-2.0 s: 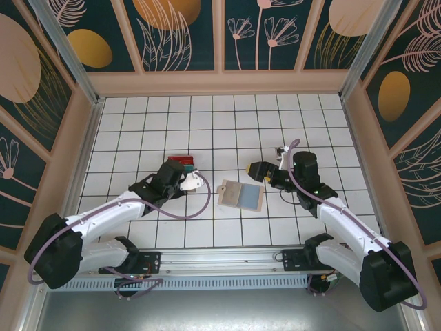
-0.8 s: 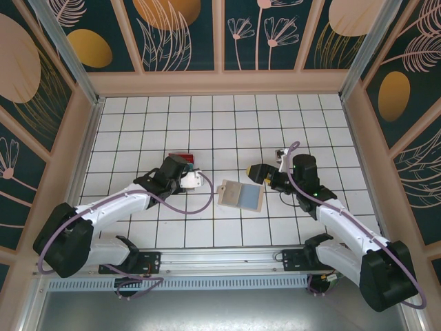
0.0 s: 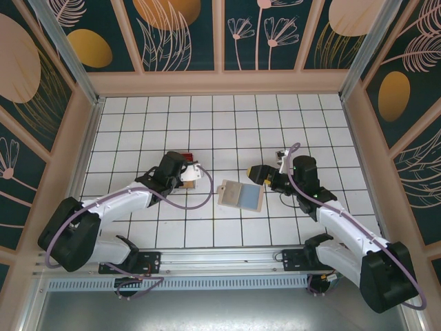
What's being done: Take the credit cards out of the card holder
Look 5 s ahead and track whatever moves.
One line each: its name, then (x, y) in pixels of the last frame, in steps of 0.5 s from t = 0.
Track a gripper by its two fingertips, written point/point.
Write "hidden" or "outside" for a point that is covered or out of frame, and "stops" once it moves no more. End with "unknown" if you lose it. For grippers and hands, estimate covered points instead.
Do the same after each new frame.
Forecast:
robot's left gripper: (179, 158)/(182, 168) (178, 149)/(183, 161) (179, 150)/(187, 169) (177, 149)/(185, 167) (175, 139)/(186, 159) (167, 114)/(191, 127) (185, 135)/(202, 135) (216, 170)/(229, 169) (227, 191)/(240, 192) (223, 194)/(237, 196) (226, 195)/(239, 197)
robot's right gripper: (249, 169)/(263, 172) (249, 169)/(263, 173) (250, 170)/(263, 174) (250, 170)/(263, 174) (250, 170)/(263, 174) (249, 175)/(263, 178) (257, 184)/(266, 187) (259, 193)/(264, 194) stops

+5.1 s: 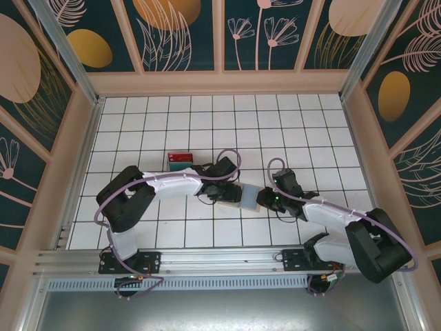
robot's left gripper: (227, 195)/(240, 197) (229, 197)/(243, 198) (229, 196)/(250, 199) (227, 189)/(249, 193) (227, 187)/(248, 191) (221, 188)/(226, 188) (222, 189)/(223, 189) stops
robot's right gripper: (259, 195)/(263, 196) (259, 195)/(262, 196) (258, 195)/(262, 196) (255, 192)/(263, 195) (264, 186)/(273, 189) (254, 184)/(258, 186) (244, 186)/(245, 187) (240, 188)/(242, 190) (239, 189)/(241, 190) (239, 189)/(239, 189) (247, 191)/(247, 191)

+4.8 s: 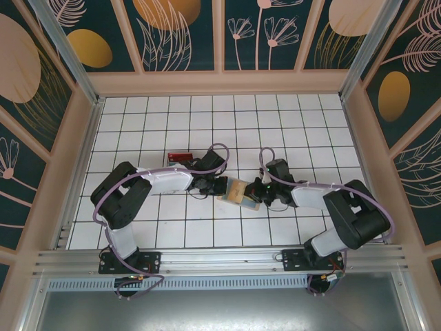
orange credit card: (236, 192) (245, 192) (252, 184) (246, 178) (236, 174) (226, 170) (215, 166) (196, 170) (184, 174) stops
robot's left gripper: (225, 190)/(225, 190) (225, 190)/(226, 190) (223, 182)/(233, 182) (238, 171)/(244, 168) (241, 169)/(242, 168) (240, 168)/(240, 168) (214, 160)/(215, 161) (195, 171)/(196, 171) (182, 179)/(182, 180) (185, 176)/(185, 176) (184, 181)/(184, 181)
robot's right gripper: (244, 191)/(244, 191) (252, 190)/(252, 190) (258, 183)/(258, 183) (253, 177)/(253, 177) (253, 174)/(253, 174) (249, 175)/(257, 178) (248, 171)/(262, 174) (244, 170)/(259, 172) stops

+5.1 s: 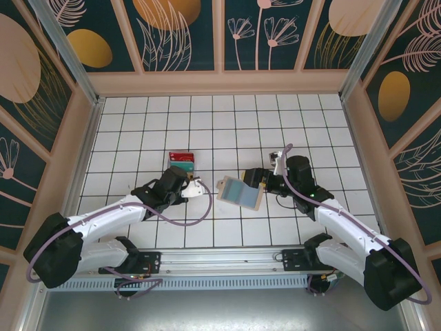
robot's left gripper: (185, 180)/(185, 181) (182, 171)/(185, 180) (178, 164)/(182, 174) (176, 157)/(185, 175) (182, 124)/(202, 134) (201, 152)/(214, 153) (221, 182)/(233, 182) (223, 191)/(235, 191) (223, 192)/(235, 192) (229, 193)/(241, 194) (228, 192)/(248, 194)
robot's right gripper: (243, 172)/(258, 175) (244, 174)/(258, 176) (243, 174)/(258, 176) (244, 175)/(258, 177) (251, 180)/(259, 182) (261, 195)/(262, 195) stops

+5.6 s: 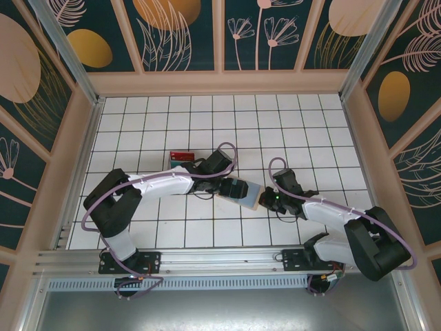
teal credit card: (234, 189) (233, 189) (233, 188) (233, 188) (236, 190) (236, 190) (236, 190) (236, 190) (239, 190) (247, 191) (255, 187)
robot's left gripper: (225, 187)/(246, 191) (225, 186)/(237, 188) (220, 183)/(224, 184) (221, 186)/(225, 186) (223, 190)/(227, 190) (222, 190)/(227, 191) (223, 190)/(227, 191) (223, 190)/(227, 191) (224, 190)/(225, 190) (225, 190)/(225, 190) (222, 187)/(233, 187)
robot's right gripper: (262, 198)/(262, 198) (261, 197)/(263, 198) (254, 188)/(256, 189) (245, 188)/(248, 189) (243, 189)/(246, 191) (242, 189)/(244, 190) (241, 188)/(244, 189) (240, 189)/(241, 189) (248, 189)/(248, 190) (254, 191)/(254, 191) (263, 186)/(263, 187)

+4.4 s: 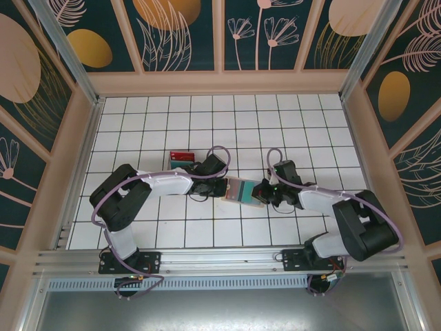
teal credit card: (246, 192) (254, 187) (255, 181) (249, 173) (244, 167) (229, 165) (202, 158) (185, 164) stops
robot's left gripper: (224, 190)/(225, 190) (222, 189)/(230, 190) (233, 168)/(242, 165) (240, 170)/(245, 167) (242, 166)/(242, 165) (226, 163)/(227, 163) (199, 160)/(199, 160) (186, 172)/(186, 172) (182, 167)/(182, 168) (183, 168)/(183, 169) (182, 164)/(184, 171)
robot's right gripper: (253, 191)/(253, 191) (262, 187)/(262, 187) (259, 177)/(259, 177) (253, 167)/(253, 167) (253, 169)/(253, 169) (250, 168)/(260, 172) (246, 166)/(259, 170) (245, 167)/(258, 170) (243, 168)/(256, 171) stops

